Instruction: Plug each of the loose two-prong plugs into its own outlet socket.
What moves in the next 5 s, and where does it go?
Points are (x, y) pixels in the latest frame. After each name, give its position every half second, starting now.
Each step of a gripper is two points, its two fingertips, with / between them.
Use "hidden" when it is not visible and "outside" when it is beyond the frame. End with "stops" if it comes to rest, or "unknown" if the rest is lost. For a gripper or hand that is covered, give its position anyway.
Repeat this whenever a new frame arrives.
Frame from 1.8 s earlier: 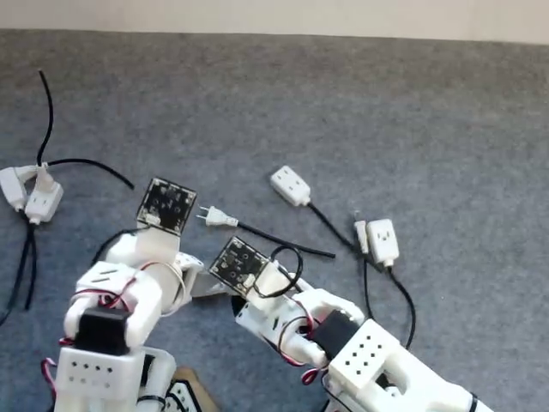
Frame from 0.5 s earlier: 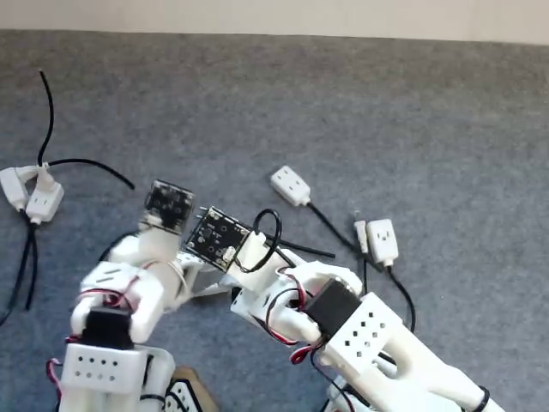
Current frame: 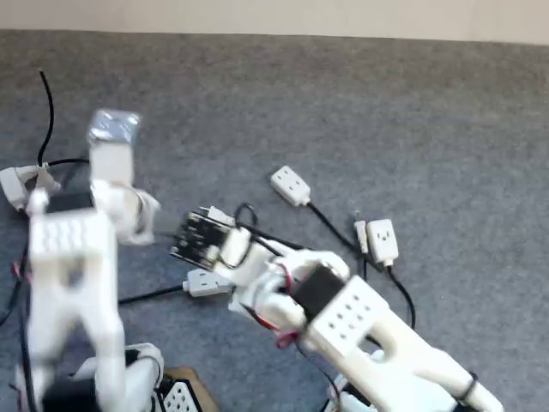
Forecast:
white outlet socket with black cord: (208, 282) (208, 282) (208, 282) (208, 282) (208, 283) (208, 284) (197, 276) (189, 270) stops
left white gripper: (178, 238)/(129, 242) (88, 212)/(41, 219) (78, 212)/(38, 219) (70, 212)/(36, 220) (70, 212)/(36, 220) (70, 212)/(36, 220) (65, 207)/(37, 217) (82, 212)/(53, 218) (132, 236)/(91, 226) (178, 276)/(149, 250) (194, 290)/(177, 257)
right white gripper: (223, 279)/(233, 266) (217, 265)/(223, 250) (218, 270)/(224, 255) (219, 274)/(225, 259) (217, 277)/(222, 261) (214, 279)/(219, 264) (202, 270)/(208, 252) (216, 258)/(225, 238) (272, 248)/(288, 229) (307, 290)/(327, 275) (312, 304)/(334, 290)

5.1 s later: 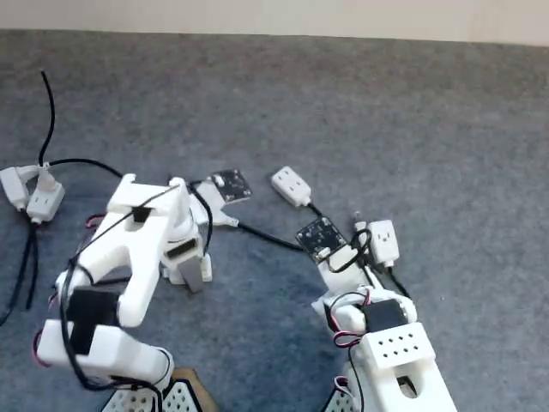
white outlet socket with black cord: (189, 270) hidden hidden (75, 200) stops
white two-prong plug with black cord: (201, 263) hidden hidden hidden hidden hidden (75, 181) stops
white outlet socket with black cord: (291, 186) (291, 186) (291, 186) (291, 186) (291, 186) (291, 186) (291, 186) (291, 186) (291, 186) (266, 179) (226, 175)
left white gripper: (196, 291)/(181, 257) (168, 250)/(151, 221) (126, 223)/(100, 201) (92, 198)/(60, 182) (95, 177)/(66, 163) (159, 179)/(137, 167) (249, 180)/(230, 174) (319, 179)/(274, 176) (313, 188)/(274, 188) (284, 180)/(250, 179) (241, 180)/(212, 171)
right white gripper: (312, 305)/(334, 291) (312, 305)/(334, 291) (312, 305)/(334, 291) (315, 303)/(337, 290) (331, 294)/(353, 283) (375, 276)/(398, 273) (400, 268)/(424, 270) (373, 273)/(397, 271) (371, 273)/(395, 271) (370, 274)/(394, 272) (367, 275)/(391, 272)

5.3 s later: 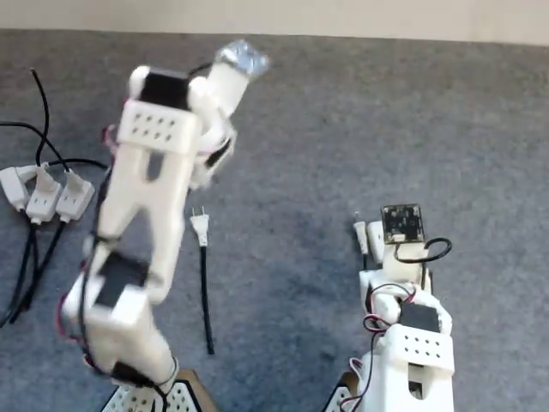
white outlet socket with black cord: (190, 174) hidden hidden hidden hidden hidden hidden hidden (194, 288) stops
white two-prong plug with black cord: (200, 227) (200, 227) hidden hidden hidden hidden hidden hidden (215, 222) stops
white two-prong plug with long black cord: (361, 233) (354, 235) (350, 236) (350, 236) (350, 236) (350, 236) hidden hidden hidden hidden (350, 236)
left white gripper: (202, 186)/(177, 167) (171, 258)/(151, 234) (184, 288)/(167, 262) (216, 275)/(202, 248) (253, 251)/(240, 225) (202, 301)/(190, 274) (179, 277)/(160, 253) (155, 252)/(130, 233) (124, 246)/(96, 230) (83, 268)/(56, 255) (41, 289)/(17, 280)
right white gripper: (363, 276)/(387, 273) (355, 279)/(379, 274) (353, 281)/(377, 275) (353, 281)/(377, 275) (353, 281)/(377, 275) (353, 281)/(377, 275) (336, 271)/(358, 260) (319, 262)/(339, 245) (294, 254)/(311, 232) (257, 250)/(269, 223) (220, 245)/(226, 213)

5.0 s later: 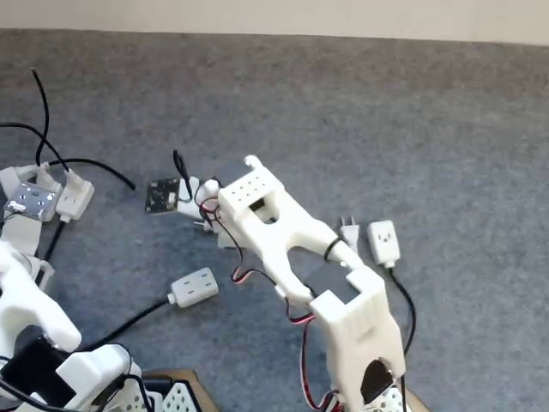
left white gripper: (41, 289)/(17, 280) (45, 291)/(20, 282) (45, 291)/(20, 282) (54, 275)/(30, 263) (73, 255)/(48, 241) (154, 227)/(116, 228) (201, 251)/(165, 257) (224, 266)/(184, 278) (237, 260)/(191, 279) (241, 260)/(195, 280) (238, 269)/(194, 282)
right white gripper: (220, 245)/(226, 213) (212, 244)/(220, 214) (212, 238)/(218, 220) (226, 243)/(234, 226) (247, 263)/(257, 249) (261, 288)/(271, 274) (256, 296)/(267, 282) (252, 297)/(262, 283) (245, 289)/(256, 275) (237, 279)/(247, 266) (233, 272)/(244, 258)

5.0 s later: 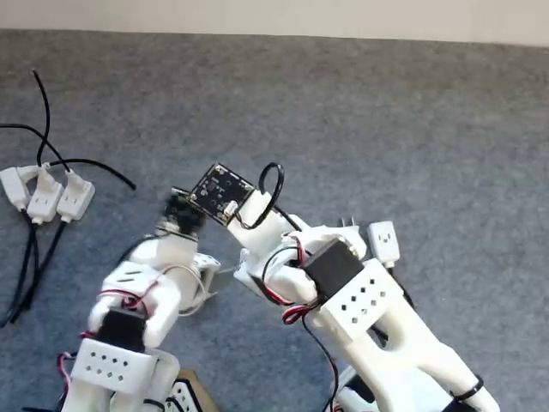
left white gripper: (238, 269)/(194, 282) (172, 231)/(118, 241) outside outside outside outside outside (20, 218)/(1, 230) (77, 235)/(39, 229) (157, 294)/(121, 264) (187, 309)/(167, 274)
right white gripper: (233, 272)/(244, 258) (232, 278)/(242, 264) (221, 281)/(229, 266) (210, 284)/(216, 268) (204, 286)/(209, 270) (204, 287)/(209, 271) (203, 287)/(208, 268) (208, 284)/(214, 260) (258, 264)/(272, 244) (324, 264)/(346, 251) (323, 297)/(344, 283)

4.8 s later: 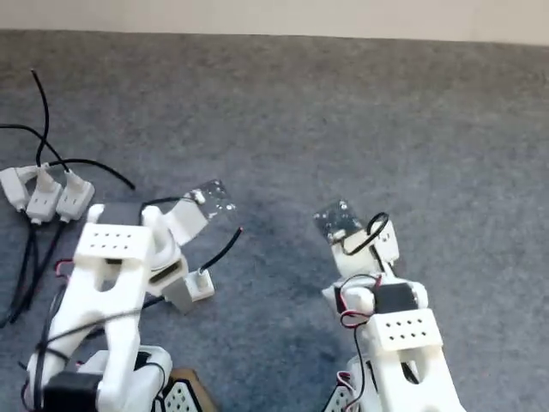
white outlet socket with black cord: (190, 287) (188, 282) (147, 246) (105, 211) (97, 204) (97, 204) (97, 204) hidden (97, 204) stops
white two-prong plug with black cord: (202, 277) (197, 271) hidden hidden hidden hidden (99, 186) hidden (99, 186) stops
left white gripper: (186, 312)/(161, 276) (189, 304)/(176, 270) (159, 258)/(134, 233) (129, 213)/(92, 197) (151, 210)/(112, 192) (185, 218)/(148, 194) (215, 271)/(184, 240) (123, 250)/(88, 227) (106, 260)/(67, 237) (67, 261)/(27, 241) (60, 275)/(18, 259)
right white gripper: (323, 294)/(345, 281) (322, 301)/(343, 288) (322, 301)/(343, 288) (322, 301)/(343, 288) (361, 279)/(384, 272) (409, 251)/(436, 251) (401, 260)/(433, 261) (357, 236)/(401, 232) (365, 238)/(394, 233) (256, 227)/(280, 211) (209, 267)/(224, 243)

